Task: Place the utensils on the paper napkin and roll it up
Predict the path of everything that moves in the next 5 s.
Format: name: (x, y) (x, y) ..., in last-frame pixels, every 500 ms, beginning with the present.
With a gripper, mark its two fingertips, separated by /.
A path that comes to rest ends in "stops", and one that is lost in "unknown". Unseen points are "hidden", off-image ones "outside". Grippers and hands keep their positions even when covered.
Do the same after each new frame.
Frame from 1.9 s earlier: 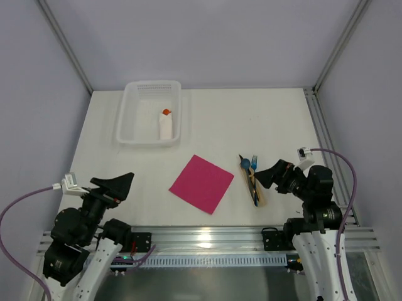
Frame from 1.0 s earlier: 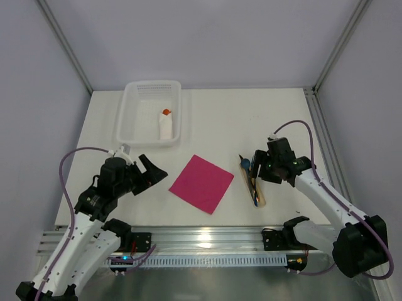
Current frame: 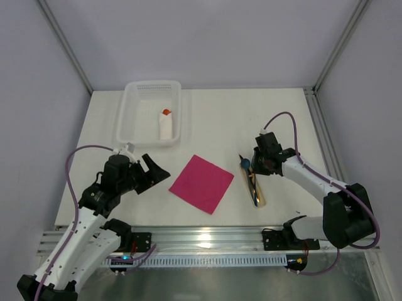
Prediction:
blue metallic fork: (255, 179) (255, 179) (254, 179) (254, 179) (254, 175) (226, 172) (207, 172) (201, 173) stops
robot's right gripper: (253, 171)/(257, 172) (253, 173)/(255, 173) (253, 177)/(255, 177) (254, 177)/(254, 177) (256, 172)/(256, 172) (227, 162)/(227, 162) (201, 168)/(201, 168) (199, 169)/(199, 169) (198, 170)/(198, 170) (200, 170)/(200, 170) (202, 169)/(202, 169)

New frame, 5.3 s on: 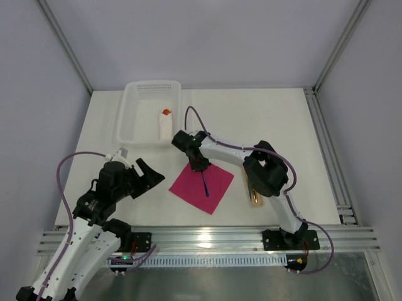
dark blue spoon: (249, 179) (249, 179) (249, 179) (249, 179) (249, 179) (249, 179) (248, 174) (234, 171) (216, 171) (198, 170) (198, 173)
robot's right gripper: (202, 171)/(202, 171) (201, 171)/(203, 170) (215, 166)/(218, 166) (257, 176)/(258, 176) (251, 177)/(254, 177) (248, 176)/(250, 176) (250, 173)/(250, 173) (222, 157)/(222, 157) (197, 169)/(197, 169) (196, 169)/(196, 169) (199, 172)/(199, 172)

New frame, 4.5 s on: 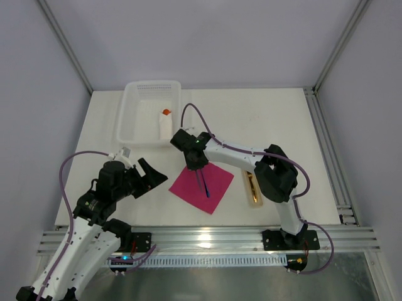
gold knife: (250, 177) (250, 177) (250, 177) (250, 177) (250, 177) (250, 177) (250, 177) (250, 178) (251, 178) (244, 176) (224, 171)
robot's right gripper: (196, 169)/(196, 169) (200, 173)/(200, 172) (200, 173)/(200, 173) (200, 174)/(201, 174) (200, 174)/(202, 173) (215, 164)/(219, 164) (253, 178)/(256, 178) (251, 180)/(254, 179) (251, 180)/(253, 180) (252, 179)/(254, 179) (249, 175)/(251, 175)

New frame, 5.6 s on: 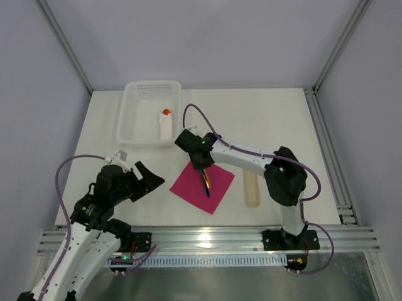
gold knife: (202, 166) (194, 172) (195, 173) (195, 175) stops
robot's right gripper: (201, 168)/(203, 167) (194, 174)/(195, 173) (195, 175)/(196, 174) (196, 177)/(197, 176) (197, 178)/(198, 178) (197, 179)/(199, 179) (197, 180)/(199, 179) (197, 180)/(198, 179) (196, 174)/(198, 174) (197, 177)/(198, 176) (196, 178)/(198, 177)

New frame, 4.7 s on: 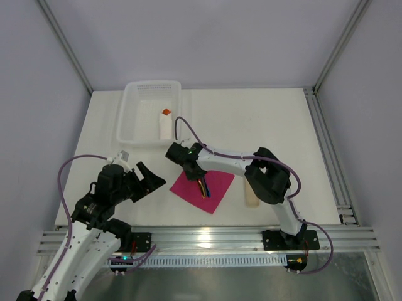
robot's left gripper: (152, 189)/(165, 181) (152, 189)/(165, 181) (152, 190)/(165, 181) (162, 192)/(172, 184) (175, 191)/(186, 184) (179, 189)/(190, 184) (179, 189)/(190, 183) (179, 187)/(191, 182) (180, 188)/(190, 183) (189, 193)/(191, 192) (196, 200)/(196, 199)
robot's right gripper: (197, 178)/(198, 177) (195, 178)/(198, 177) (195, 177)/(198, 175) (219, 193)/(225, 192) (216, 208)/(225, 207) (209, 213)/(217, 213) (207, 213)/(212, 213) (212, 211)/(212, 211) (207, 201)/(207, 201) (208, 197)/(208, 197) (211, 194)/(211, 194)

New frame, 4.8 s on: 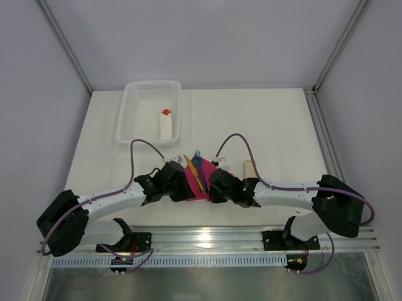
robot's left gripper: (193, 196)/(194, 196) (199, 198)/(200, 197) (201, 196)/(202, 196) (204, 193)/(205, 193) (204, 192)/(205, 191) (202, 191)/(202, 191) (198, 194)/(198, 194) (198, 194)/(198, 194) (194, 194)/(194, 194) (198, 190)/(199, 190) (203, 189)/(204, 189)
robot's right gripper: (209, 196)/(210, 196) (211, 189)/(212, 189) (216, 191)/(217, 191) (214, 194)/(214, 194) (210, 191)/(210, 191) (208, 189)/(208, 189) (206, 188)/(206, 188) (206, 188)/(206, 188) (206, 187)/(206, 187) (207, 188)/(207, 188) (212, 190)/(212, 190)

